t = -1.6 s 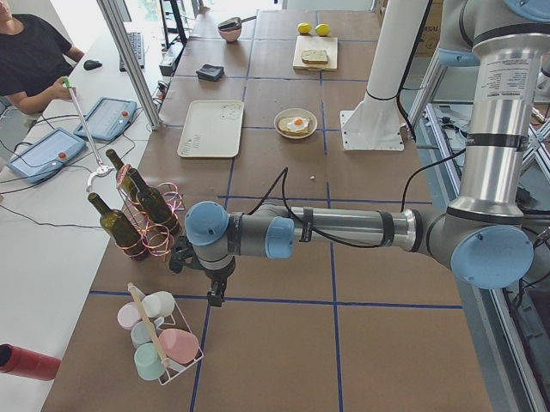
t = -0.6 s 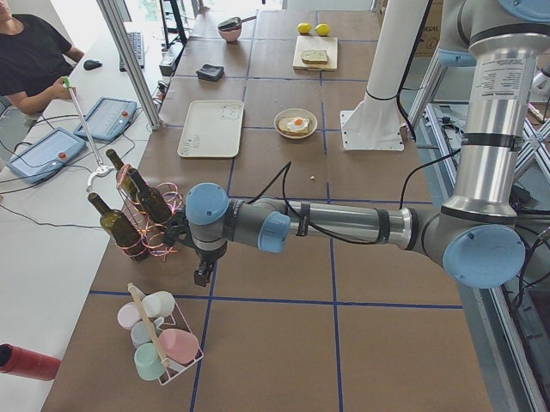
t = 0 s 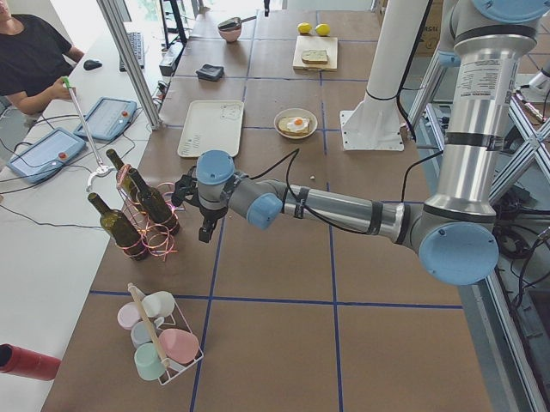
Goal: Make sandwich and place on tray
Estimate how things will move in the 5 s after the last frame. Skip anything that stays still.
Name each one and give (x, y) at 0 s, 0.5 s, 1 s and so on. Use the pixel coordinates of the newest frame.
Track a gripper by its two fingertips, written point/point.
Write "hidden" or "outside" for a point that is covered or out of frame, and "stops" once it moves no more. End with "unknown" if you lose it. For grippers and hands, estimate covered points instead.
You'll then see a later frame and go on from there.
robot's left gripper: (208, 238)/(219, 213) (218, 219)/(226, 195) (220, 213)/(227, 189) stops
robot's right gripper: (268, 19)/(269, 15) (283, 34)/(284, 30) (299, 46)/(300, 40) (311, 51)/(311, 45) (314, 54)/(314, 48) (316, 56)/(316, 51) (316, 56)/(316, 53) stops

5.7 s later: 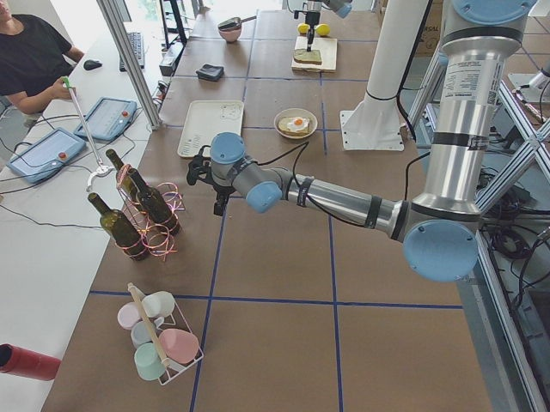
plain bread slice: (308, 57) (302, 76) (296, 96) (294, 111) (294, 119) stops
robot's left gripper: (221, 211)/(229, 187) (221, 211)/(229, 188) (221, 213)/(229, 189) (222, 214)/(229, 190) (222, 213)/(229, 189) (222, 214)/(229, 190) (221, 210)/(228, 186) (238, 184)/(242, 162) (263, 162)/(264, 143) (283, 147)/(282, 130) (293, 144)/(292, 132)
robot's right gripper: (309, 55)/(309, 54) (296, 67)/(296, 67) (293, 90)/(293, 90) (297, 111)/(297, 111) (296, 114)/(296, 113) (295, 115)/(295, 115) (289, 110)/(290, 105) (275, 91)/(279, 84) (264, 76)/(265, 67) (261, 61)/(259, 51) (262, 51)/(260, 42)

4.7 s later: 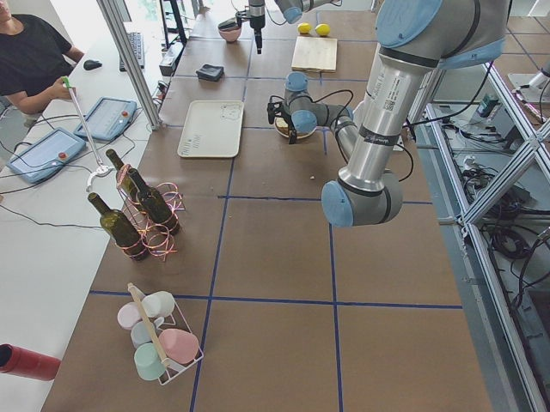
plain bread slice: (293, 121) (293, 121) (293, 121) (293, 121) (293, 121) (293, 121) (286, 116) (274, 108) (256, 103) (223, 108) (208, 113)
round plate with egg toast: (296, 124) (296, 124) (296, 124) (296, 124) (296, 124) (296, 124) (289, 119) (277, 111) (259, 106) (226, 110) (211, 115)
robot's left gripper: (291, 144)/(290, 129) (294, 143)/(294, 134) (297, 142)/(297, 136) (298, 142)/(298, 138) (297, 140)/(297, 138) (297, 141)/(297, 139) (297, 139)/(297, 138) (287, 126)/(287, 126) (269, 119)/(269, 118) (241, 121)/(241, 121) (224, 127)/(223, 126)
robot's right gripper: (261, 56)/(259, 47) (262, 50)/(260, 41) (262, 48)/(260, 40) (262, 48)/(260, 39) (262, 48)/(260, 39) (262, 48)/(260, 39) (262, 47)/(261, 39) (263, 43)/(261, 35) (269, 31)/(266, 22) (273, 23)/(271, 16) (270, 18)/(269, 12)

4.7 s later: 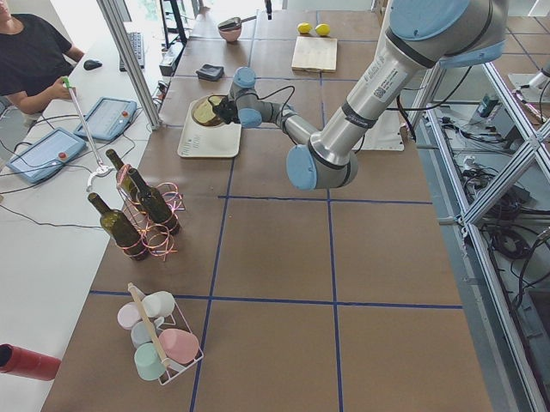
plain bread slice: (209, 110) (207, 115) (205, 120) stops
round plate with egg toast: (211, 112) (210, 117) (208, 122) stops
robot's left gripper: (231, 123)/(230, 122) (222, 129)/(221, 128) (225, 129)/(224, 127) (235, 136)/(227, 124) (240, 138)/(235, 119) (227, 149)/(231, 132) (210, 165)/(220, 149) (205, 190)/(215, 170) (208, 224)/(215, 202) (209, 252)/(219, 227) (231, 276)/(237, 247)
robot's right gripper: (272, 22)/(270, 15) (270, 16)/(269, 10) (270, 16)/(269, 10) (270, 16)/(270, 10) (270, 12)/(270, 6) stops

